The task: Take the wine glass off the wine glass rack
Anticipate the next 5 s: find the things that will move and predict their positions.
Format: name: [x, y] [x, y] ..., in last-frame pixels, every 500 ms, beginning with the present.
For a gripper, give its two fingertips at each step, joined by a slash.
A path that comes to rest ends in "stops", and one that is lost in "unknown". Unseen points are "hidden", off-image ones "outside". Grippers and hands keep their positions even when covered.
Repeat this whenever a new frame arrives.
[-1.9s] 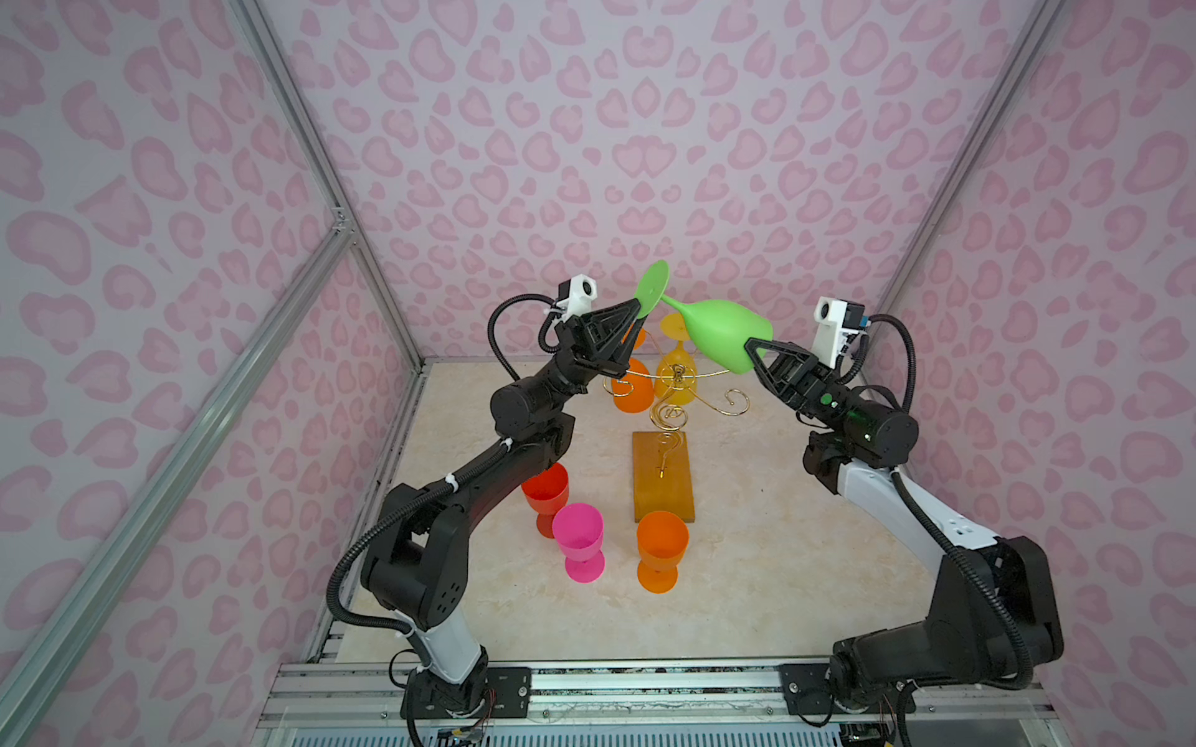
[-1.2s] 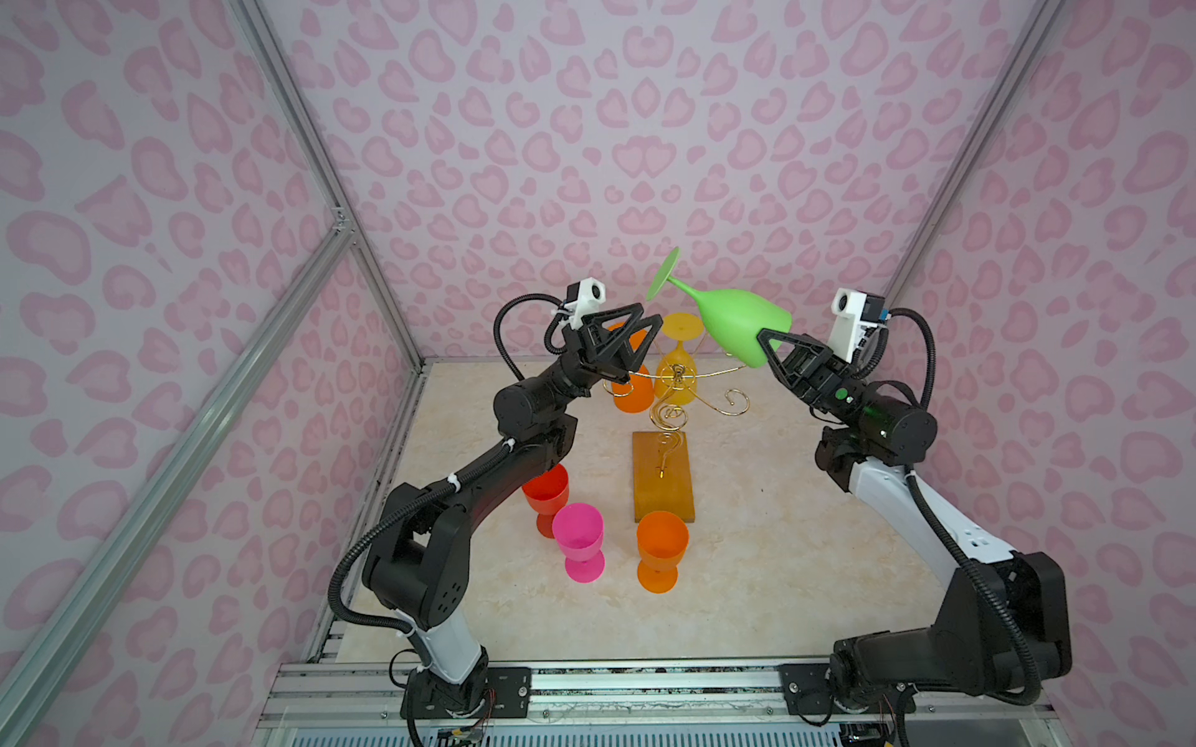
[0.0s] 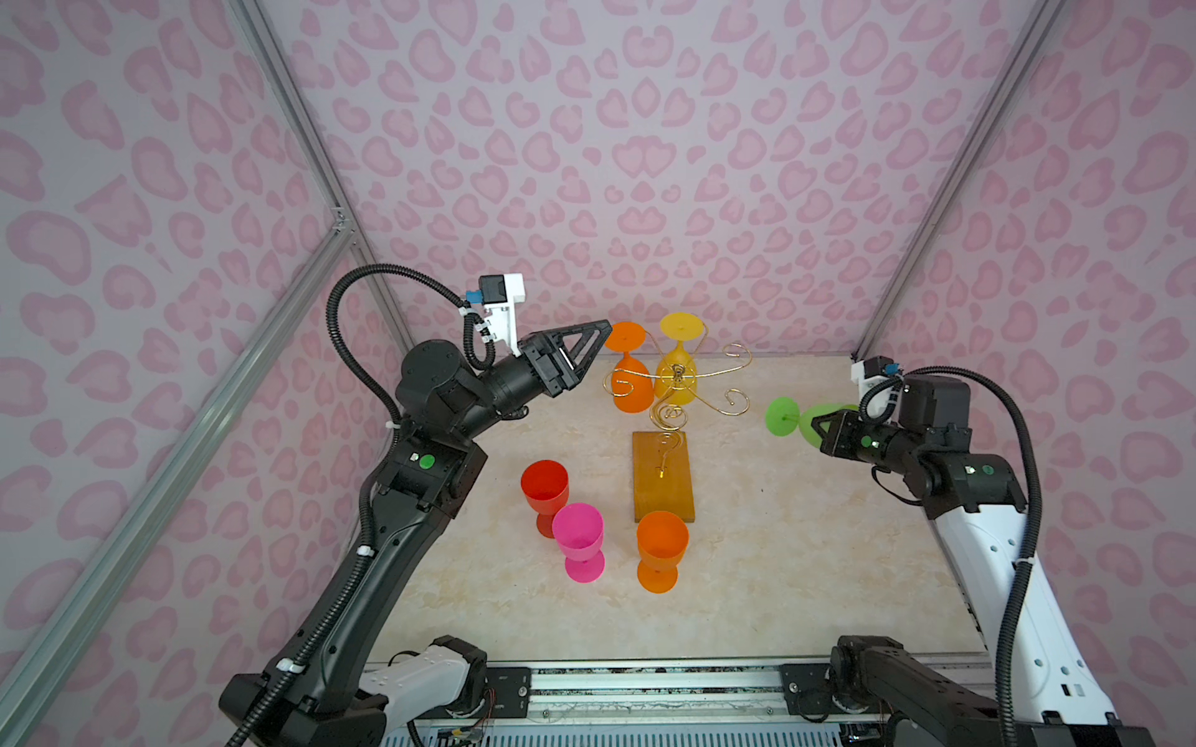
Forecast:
green wine glass: [815, 424] [768, 482] [746, 515] [734, 522] stops
robot's left gripper: [591, 327]/[608, 325] [574, 338]/[598, 335] [571, 339]/[595, 336] [571, 338]/[596, 336] [570, 339]/[595, 336] [564, 340]/[589, 335] [570, 335]/[589, 319] [592, 335]/[604, 320] [604, 332]/[613, 319] stops
robot's right gripper: [813, 422]/[814, 422] [756, 484]/[756, 484] [738, 521]/[738, 521] [725, 538]/[726, 538] [722, 539]/[729, 532] [727, 523]/[736, 514] [759, 478]/[768, 470] [808, 439]/[829, 432] [820, 425]/[842, 422] stops

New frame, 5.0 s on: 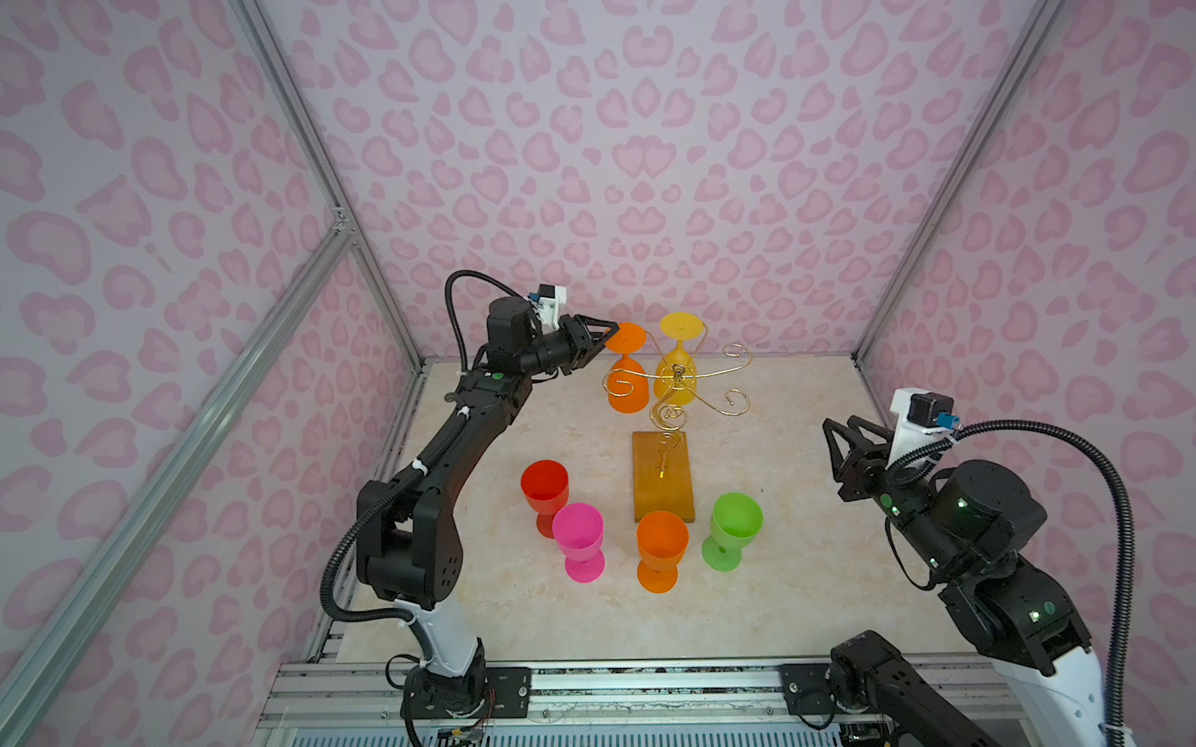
orange wine glass: [626, 370] [624, 370] [624, 358] [628, 350] [639, 348] [645, 356] [635, 361] [619, 362] [577, 342] [603, 330] [645, 319]
robot's left gripper: [613, 336]/[619, 327] [615, 335]/[617, 331] [613, 327]/[614, 325] [614, 321]/[615, 320] [630, 317]/[630, 316] [634, 327]/[634, 326] [627, 332]/[628, 331] [604, 334]/[605, 333] [560, 318]/[560, 317] [554, 299]/[554, 298] [613, 300]/[613, 300]
robot's right gripper: [825, 421]/[846, 419] [826, 421]/[846, 420] [828, 421]/[848, 420] [826, 420]/[845, 419] [826, 419]/[844, 419] [826, 421]/[844, 421] [828, 422]/[845, 422] [825, 423]/[842, 423] [824, 421]/[841, 422] [804, 404]/[819, 405] [786, 384]/[797, 385]

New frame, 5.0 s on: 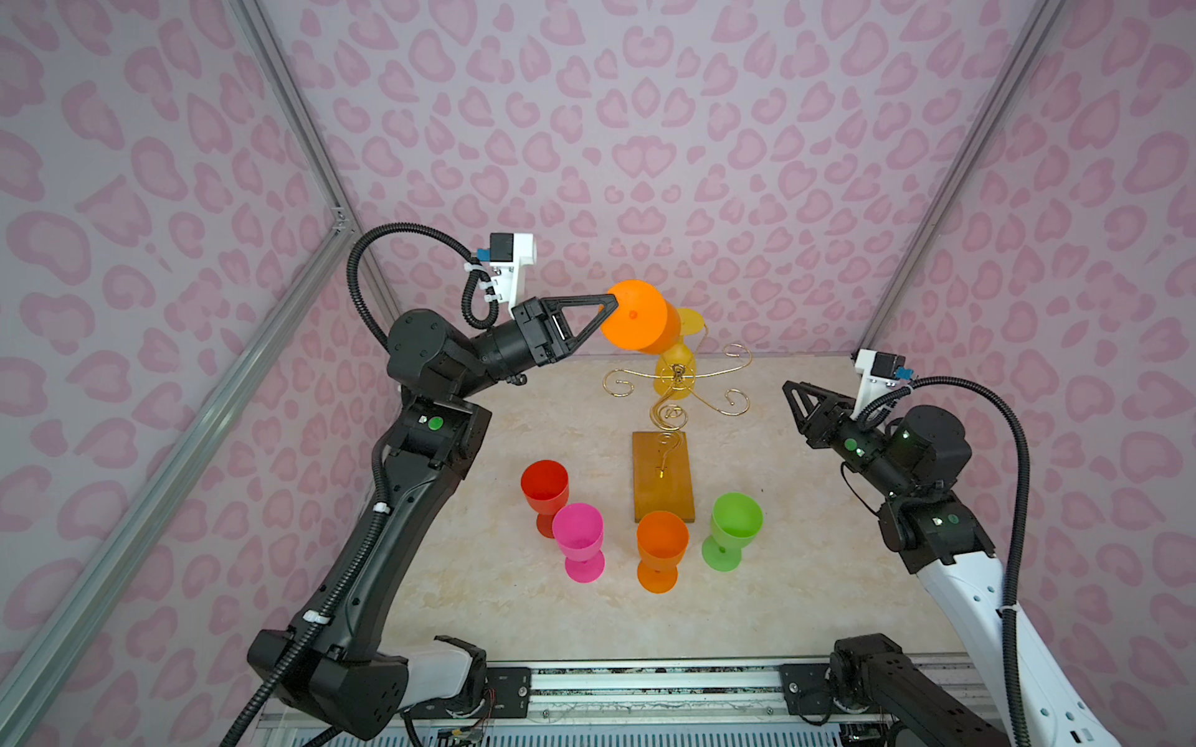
orange wine glass: [645, 319] [691, 325] [715, 330] [732, 337] [744, 342] [748, 347] [758, 349] [787, 346] [831, 341] [830, 377] [780, 421]
robot's left gripper: [613, 300]/[613, 300] [653, 304]/[653, 303] [667, 305]/[665, 304] [675, 309]/[673, 308] [685, 312]/[683, 311] [688, 308]/[681, 304] [694, 310]/[680, 302] [696, 314]/[678, 303] [690, 322]/[671, 308] [638, 312]/[625, 304] [618, 316]/[614, 313]
robot's right gripper: [786, 384]/[797, 386] [779, 375]/[789, 374] [780, 371]/[786, 365] [780, 367]/[784, 359] [773, 368]/[774, 360] [774, 373]/[774, 368] [779, 369]/[779, 367] [797, 368]/[797, 368] [832, 354]/[833, 354] [831, 377]/[832, 377] [775, 420]/[776, 420]

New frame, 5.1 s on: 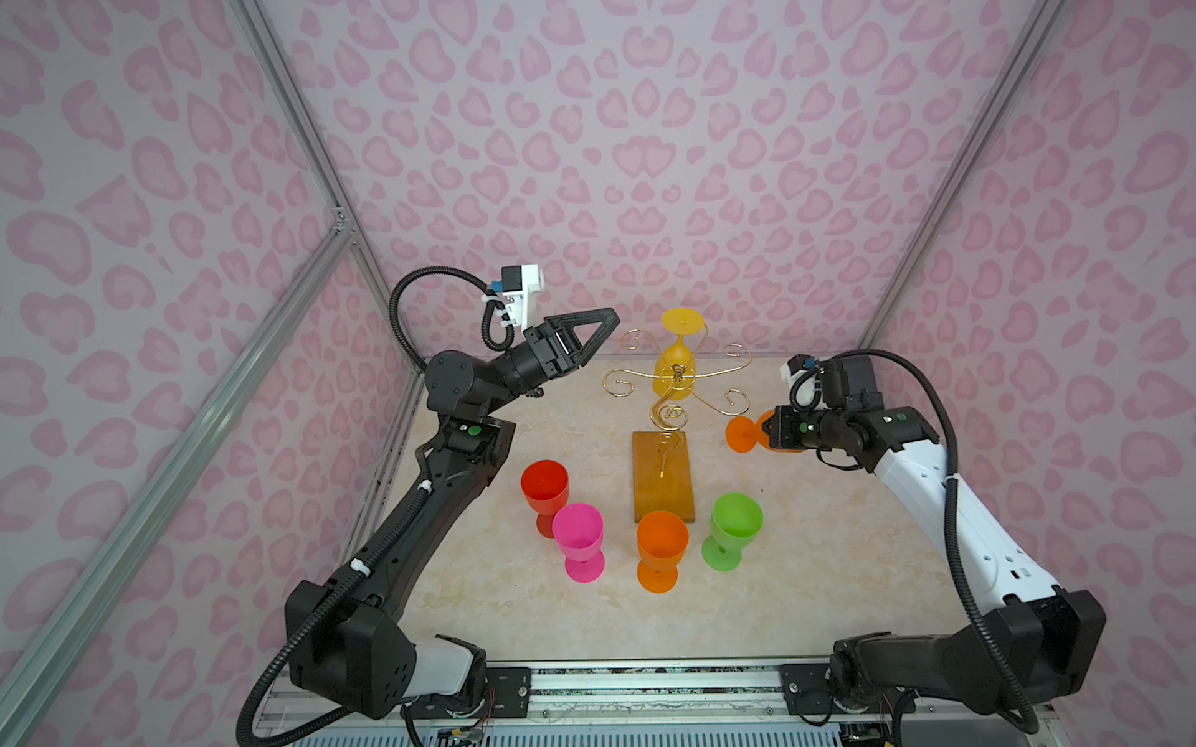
orange wine glass: [768, 430] [759, 459] [755, 465] [749, 472] stops
robot's left gripper: [617, 317]/[614, 314] [611, 322]/[611, 318] [610, 324]/[610, 319] [608, 326]/[609, 321] [608, 328]/[609, 324] [608, 331]/[609, 327] [607, 331]/[608, 327] [607, 330]/[608, 327] [606, 334]/[607, 331] stops
robot's right gripper: [764, 427]/[765, 427] [748, 457]/[748, 457] [746, 464]/[747, 463] [741, 468]/[746, 467] [737, 468]/[747, 466] [734, 469]/[746, 466] [744, 460]/[756, 457] [779, 406]/[792, 406] [741, 305]/[751, 308] [702, 299]/[713, 303] [698, 310]/[710, 314]

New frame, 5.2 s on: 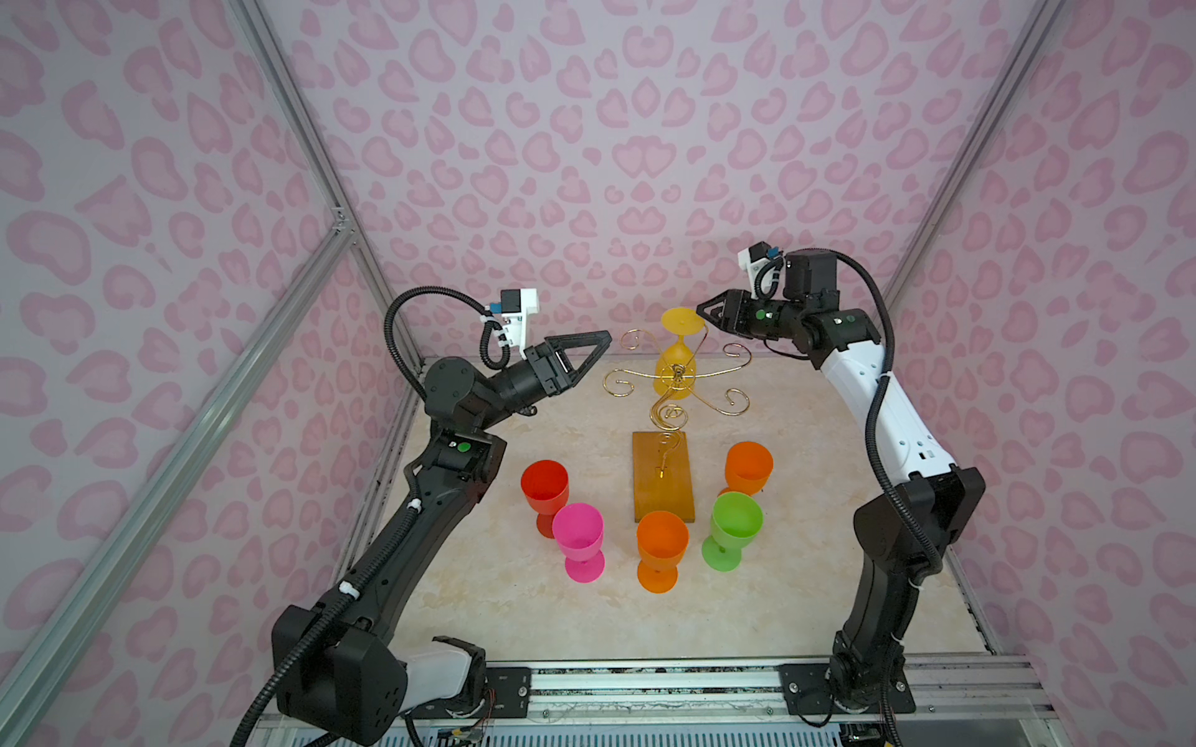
yellow wine glass: [678, 355] [678, 355] [678, 355] [684, 353] [686, 347] [685, 337] [688, 333] [699, 334] [699, 342] [688, 345] [681, 344]

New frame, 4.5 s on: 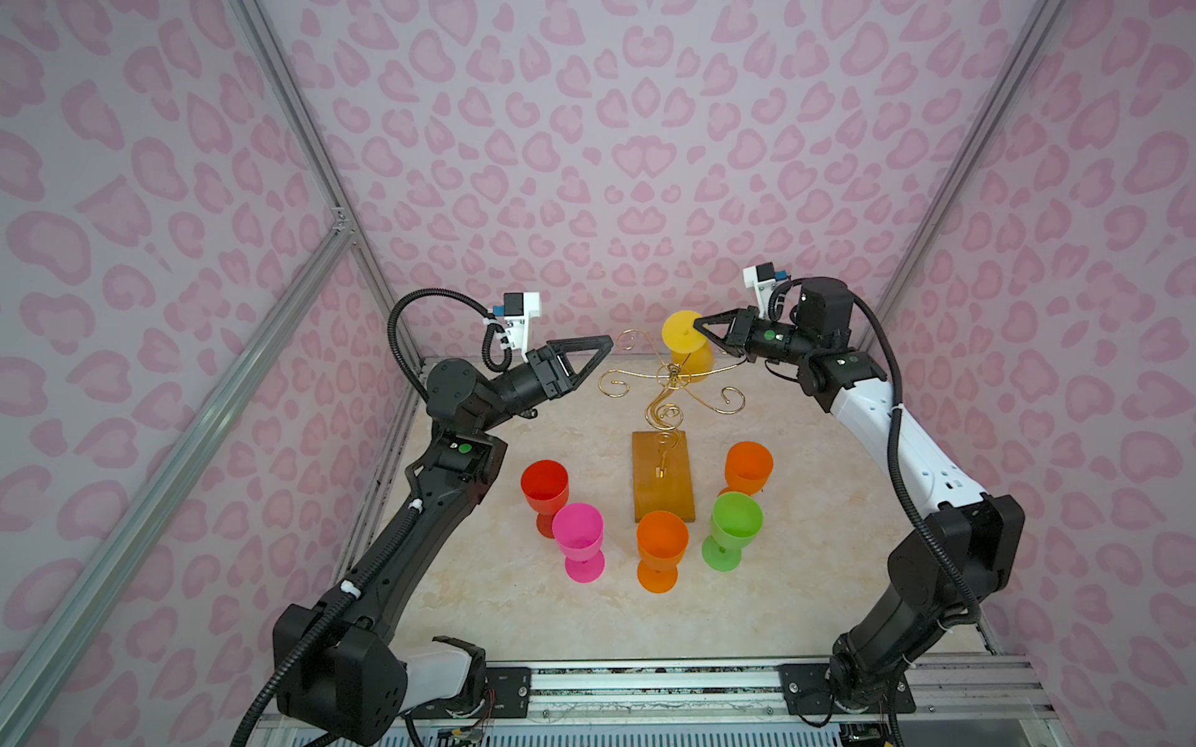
yellow wine glass: [688, 345] [681, 344] [691, 347] [698, 350] [698, 346] [686, 340] [676, 329] [686, 301] [685, 268] [665, 275] [645, 302]
robot's right gripper: [694, 324]/[694, 324] [686, 321]/[686, 321] [696, 326]/[696, 326] [704, 329]/[704, 330] [707, 326]/[708, 327] [690, 319]/[690, 319] [682, 307]/[682, 307] [694, 283]/[694, 283] [723, 243]/[722, 244] [714, 262]/[714, 262] [697, 283]/[697, 283]

